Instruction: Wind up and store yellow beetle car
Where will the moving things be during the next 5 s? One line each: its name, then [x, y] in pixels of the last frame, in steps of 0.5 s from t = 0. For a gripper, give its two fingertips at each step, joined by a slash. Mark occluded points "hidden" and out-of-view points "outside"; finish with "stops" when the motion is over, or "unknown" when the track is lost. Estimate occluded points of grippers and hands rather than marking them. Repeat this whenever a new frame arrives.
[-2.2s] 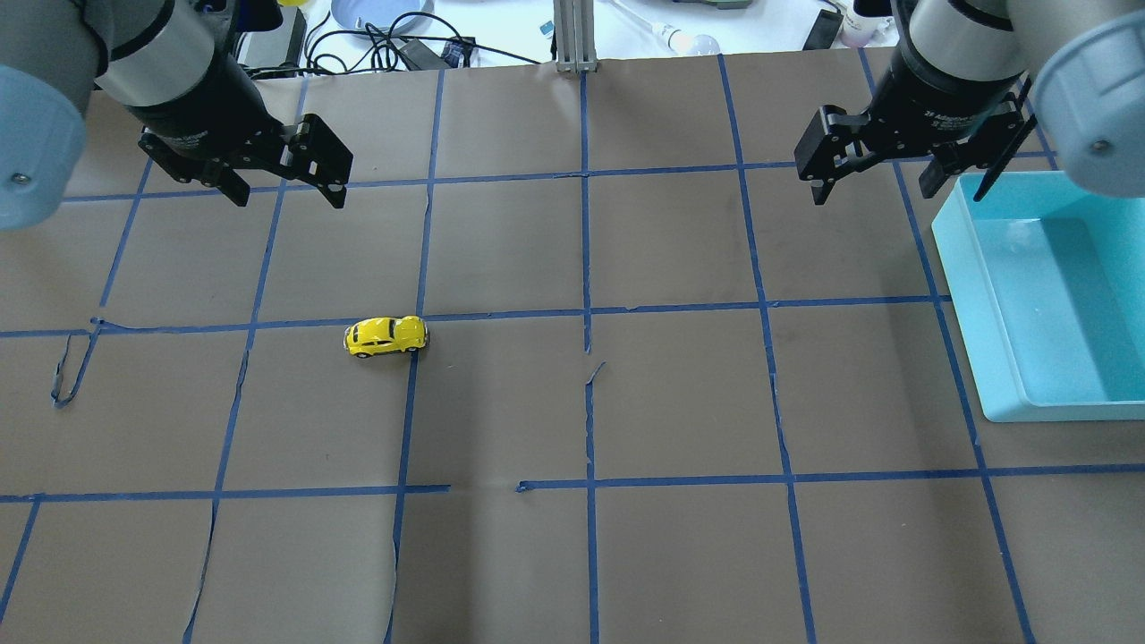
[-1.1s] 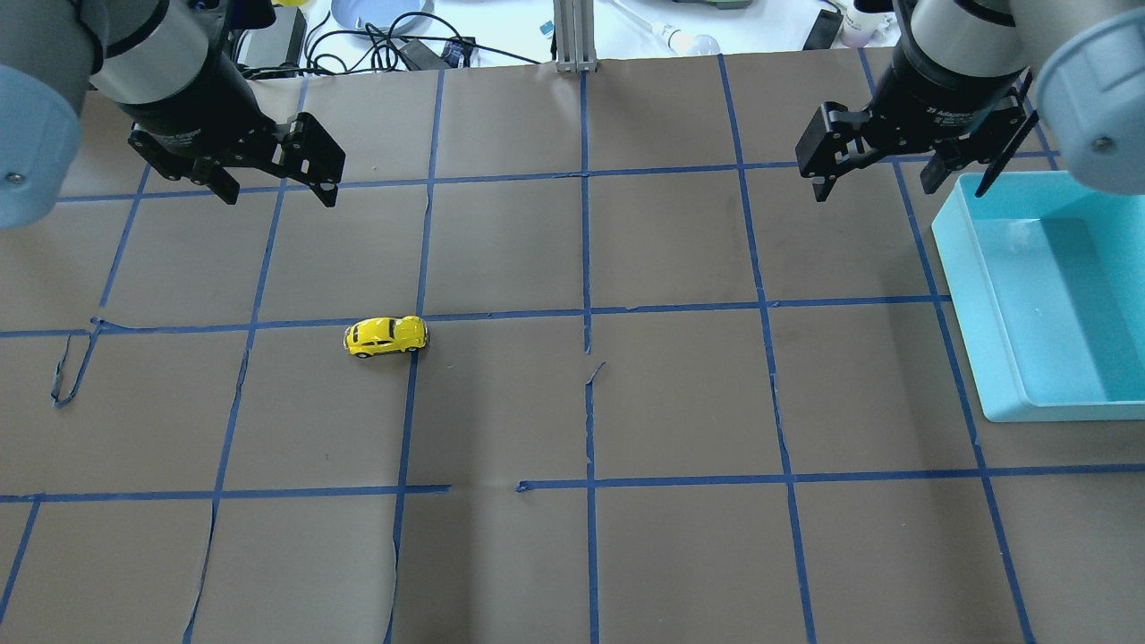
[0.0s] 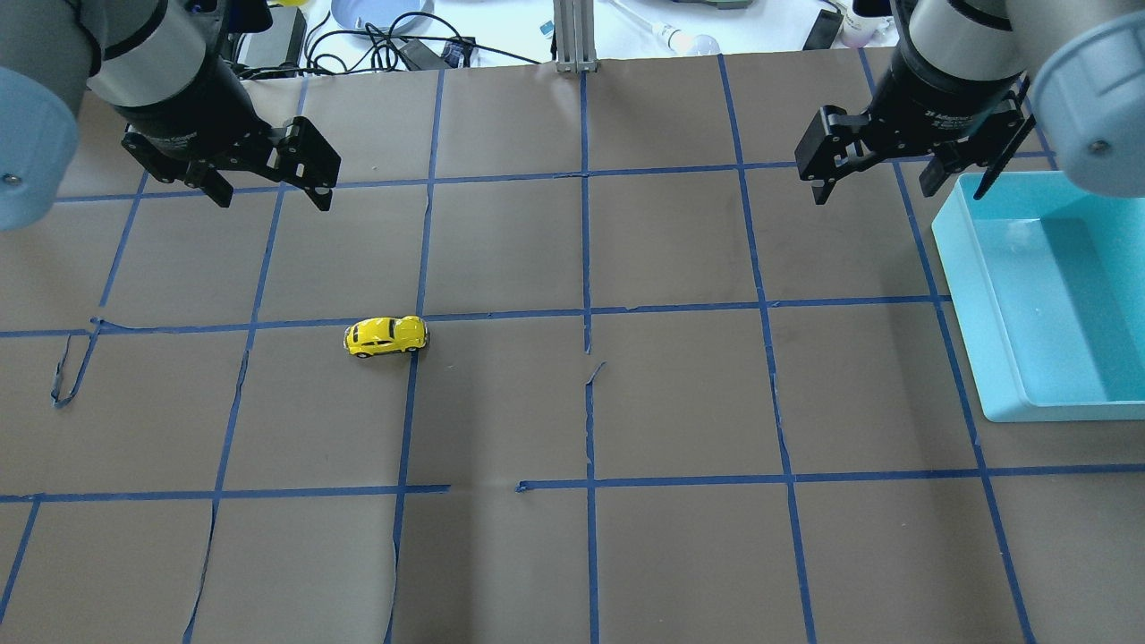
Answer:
robot's left gripper: [235, 199]/[326, 201] [236, 199]/[326, 201] [240, 195]/[324, 207] [277, 203]/[332, 238] [331, 245]/[347, 298] [373, 298]/[368, 348] [385, 301]/[375, 346] [383, 302]/[376, 344] [376, 305]/[372, 341] stops

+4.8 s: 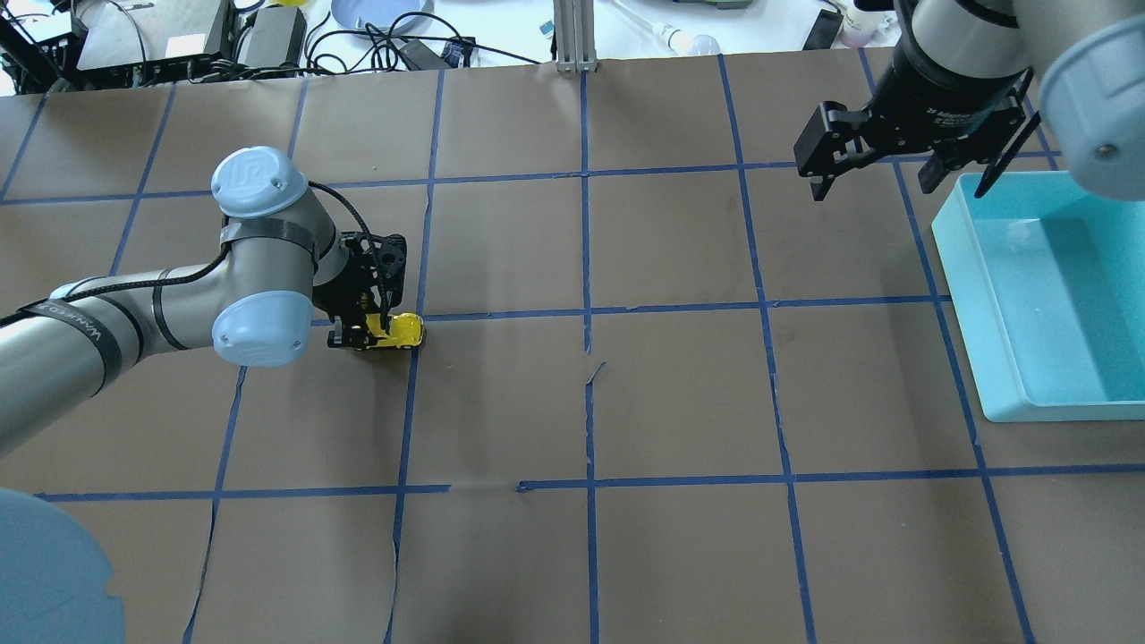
yellow beetle toy car: [381, 333] [375, 332] [369, 331] [358, 330] [346, 329] [334, 330] [322, 331] [317, 332] [312, 333] [391, 328] [490, 322]
robot's left gripper: [374, 314]/[371, 339] [368, 315]/[364, 340] [364, 314]/[361, 340] [351, 311]/[348, 336] [337, 313]/[334, 338] [322, 315]/[319, 340] [306, 317]/[304, 342] [302, 315]/[300, 340] [303, 315]/[300, 340] [298, 293]/[293, 346] [294, 286]/[289, 342]

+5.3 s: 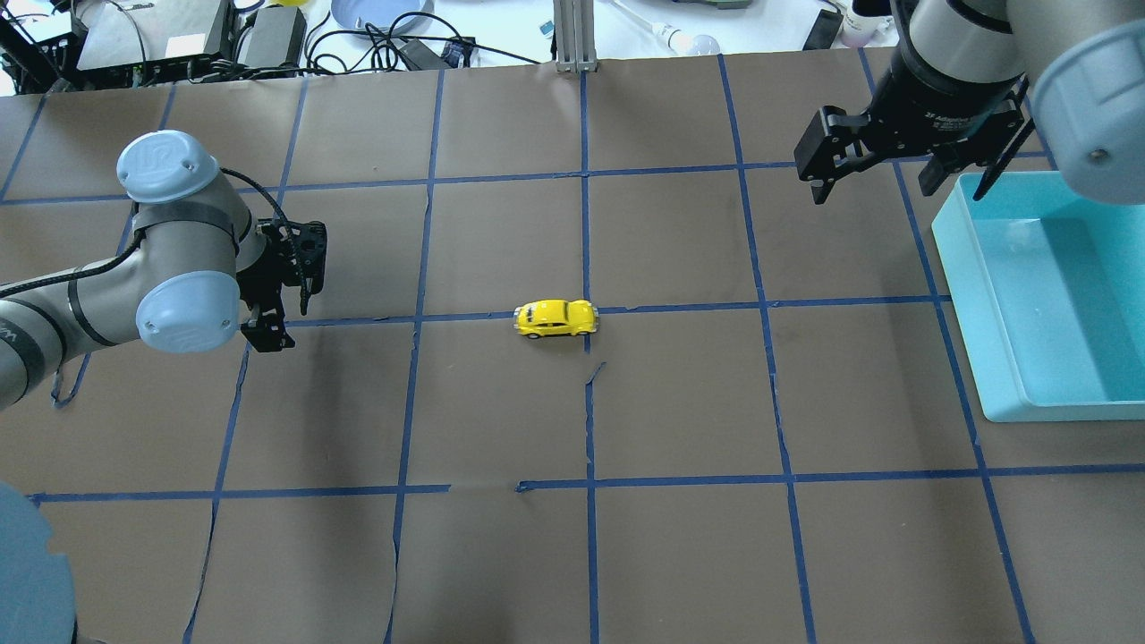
yellow beetle toy car: [555, 318] [706, 311] [804, 308] [810, 308] [810, 308] [810, 308] [810, 308] [810, 308] [810, 308] [813, 300] [830, 263]
robot's left gripper: [294, 285]/[288, 341] [292, 280]/[291, 336] [268, 236]/[306, 281] [235, 191]/[312, 208] [211, 193]/[304, 186] [235, 195]/[327, 186] [246, 188]/[336, 181] stops
robot's right gripper: [821, 195]/[919, 187] [821, 198]/[919, 190] [813, 213]/[906, 204] [799, 224]/[867, 189] [804, 278]/[842, 223] [854, 308]/[875, 252] [831, 307]/[842, 251] [806, 320]/[813, 265] [804, 327]/[809, 274] [811, 313]/[813, 286] [833, 268]/[835, 241]

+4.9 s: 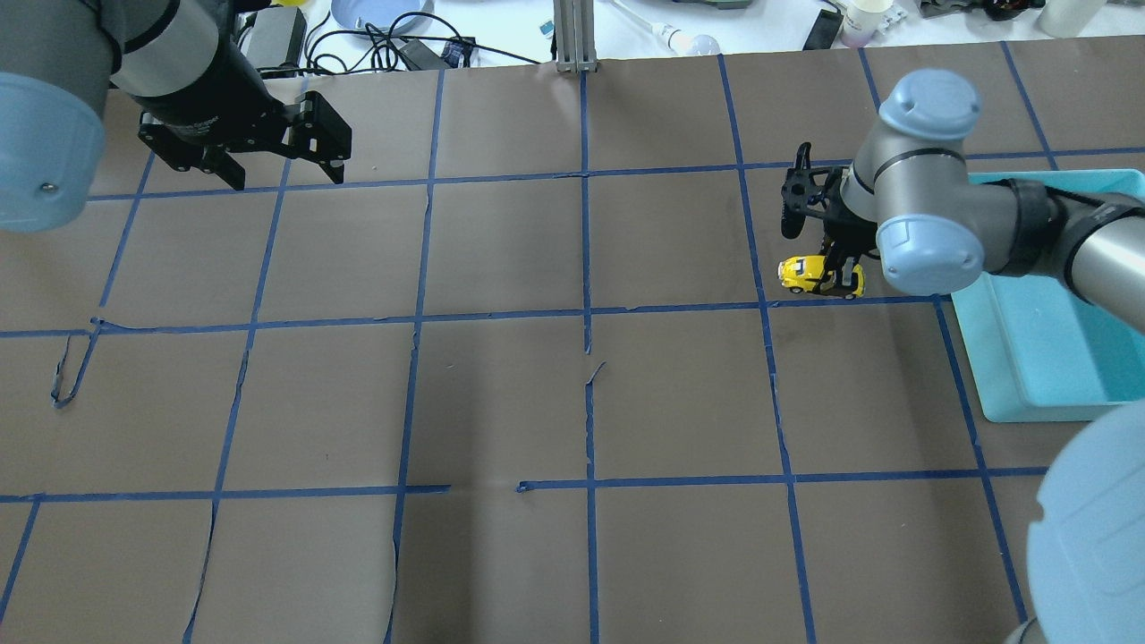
yellow beetle toy car: [821, 276] [893, 206] [1015, 191] [1061, 241] [1048, 290] [1046, 311] [1043, 320] stops
robot's right gripper: [825, 282]/[827, 255] [905, 202]/[906, 174] [1033, 201]/[1025, 172] [1078, 267]/[1065, 239] [1061, 306]/[1049, 278] [1060, 327]/[1047, 299] [1084, 321]/[1063, 264] [1100, 284]/[1117, 223] [1007, 241]/[1082, 210] [914, 204]/[1003, 196] [834, 220]/[930, 221]

